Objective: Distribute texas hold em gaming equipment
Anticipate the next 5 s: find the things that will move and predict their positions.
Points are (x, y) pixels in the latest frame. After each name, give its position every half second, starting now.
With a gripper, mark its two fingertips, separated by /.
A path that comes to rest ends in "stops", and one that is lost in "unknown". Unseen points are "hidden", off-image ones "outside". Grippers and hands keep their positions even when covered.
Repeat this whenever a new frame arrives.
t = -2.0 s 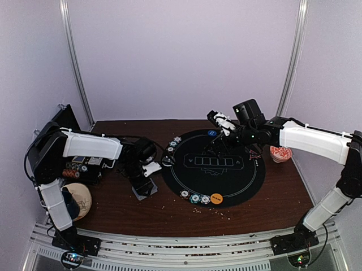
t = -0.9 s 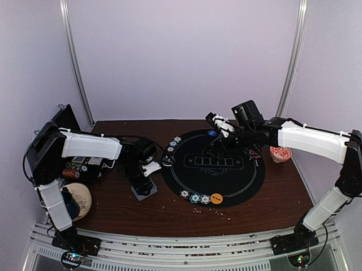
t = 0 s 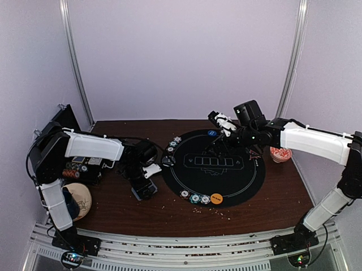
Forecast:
right gripper: (204, 153)/(220, 160) (204, 153)/(220, 160) (204, 153)/(220, 160) (202, 152)/(219, 159) (201, 151)/(217, 159) (201, 152)/(217, 159) (201, 152)/(217, 160) (202, 152)/(218, 160) (202, 152)/(218, 160) (199, 155)/(216, 162) (197, 157)/(213, 164)

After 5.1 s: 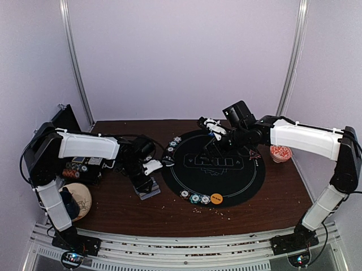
left gripper: (144, 194)/(149, 191) (144, 194)/(149, 191) (144, 194)/(149, 191) (144, 196)/(150, 194) (144, 200)/(151, 198) (146, 201)/(153, 199) (147, 198)/(153, 197) (148, 195)/(153, 195) (148, 195)/(153, 195) (148, 195)/(153, 194) (150, 192)/(156, 190)
right gripper: (196, 158)/(213, 165) (196, 158)/(212, 165) (195, 159)/(212, 166) (195, 159)/(212, 166) (195, 159)/(212, 166) (196, 159)/(212, 167) (196, 159)/(213, 166) (196, 158)/(213, 166) (195, 158)/(211, 165) (193, 159)/(209, 167) (190, 163)/(203, 170)

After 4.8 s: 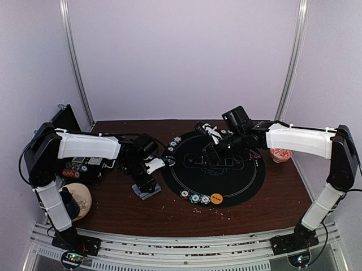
blue-backed deck of playing cards: (147, 189) (155, 185) (168, 182) (176, 183) (179, 185) (181, 187) (181, 188) (184, 184) (198, 172) (224, 159) (228, 166)
left gripper: (147, 193)/(153, 191) (155, 191)/(161, 188) (167, 190)/(173, 185) (175, 191)/(181, 186) (178, 193)/(185, 187) (180, 194)/(187, 189) (180, 196)/(187, 191) (175, 196)/(185, 190) (164, 192)/(176, 182) (148, 185)/(157, 170) (144, 189)/(151, 174)
right gripper: (191, 161)/(206, 169) (187, 166)/(197, 172) (183, 168)/(188, 174) (183, 169)/(186, 176) (186, 175)/(189, 181) (188, 179)/(191, 184) (189, 181)/(191, 185) (190, 178)/(191, 181) (200, 167)/(202, 170) (225, 155)/(226, 158) (227, 162)/(229, 164)

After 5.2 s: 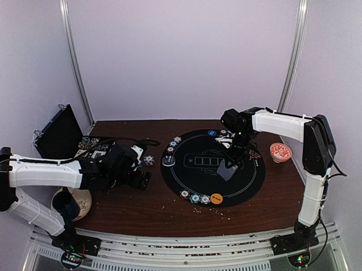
blue-backed deck of playing cards: (227, 169) (226, 169) (225, 169) (224, 169) (218, 168) (207, 167) (197, 165) (185, 178) (183, 184) stops
left gripper: (143, 190)/(150, 174) (143, 193)/(150, 178) (144, 193)/(151, 178) (144, 195)/(152, 179) (151, 196)/(158, 182) (160, 198)/(169, 185) (170, 200)/(181, 188) (171, 204)/(180, 193) (171, 205)/(179, 196) (171, 204)/(179, 194) (172, 203)/(180, 192)
right gripper: (226, 165)/(228, 168) (225, 165)/(227, 168) (222, 168)/(225, 170) (221, 169)/(224, 171) (215, 168)/(217, 170) (203, 165)/(206, 168) (192, 163)/(194, 166) (182, 174)/(184, 177) (178, 180)/(181, 183) stops

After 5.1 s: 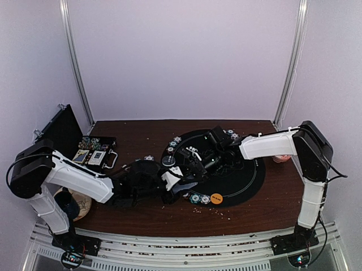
left gripper: (173, 203)/(180, 191) (178, 200)/(184, 190) (178, 200)/(184, 191) (178, 200)/(184, 191) (178, 200)/(184, 191) (177, 202)/(184, 192) (175, 208)/(184, 196) (176, 208)/(184, 196) (178, 205)/(185, 194) (179, 201)/(185, 192) (180, 202)/(186, 193)
right gripper: (179, 181)/(181, 185) (182, 178)/(189, 184) (186, 176)/(195, 183) (187, 179)/(193, 185) (187, 184)/(191, 188) (187, 187)/(189, 190) (187, 188)/(189, 191) (188, 188)/(190, 190) (188, 187)/(190, 190) (188, 187)/(190, 190) (189, 186)/(194, 190)

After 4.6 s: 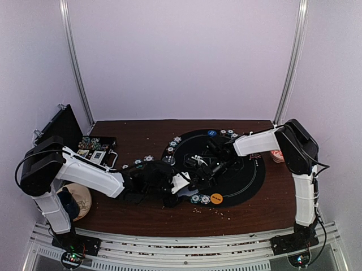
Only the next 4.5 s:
right gripper: (188, 187)/(191, 190) (189, 186)/(195, 190) (189, 184)/(199, 190) (189, 184)/(200, 190) (189, 188)/(194, 191) (190, 187)/(194, 190) (191, 183)/(197, 188) (192, 183)/(198, 187) (193, 183)/(198, 187) (201, 177)/(204, 180)

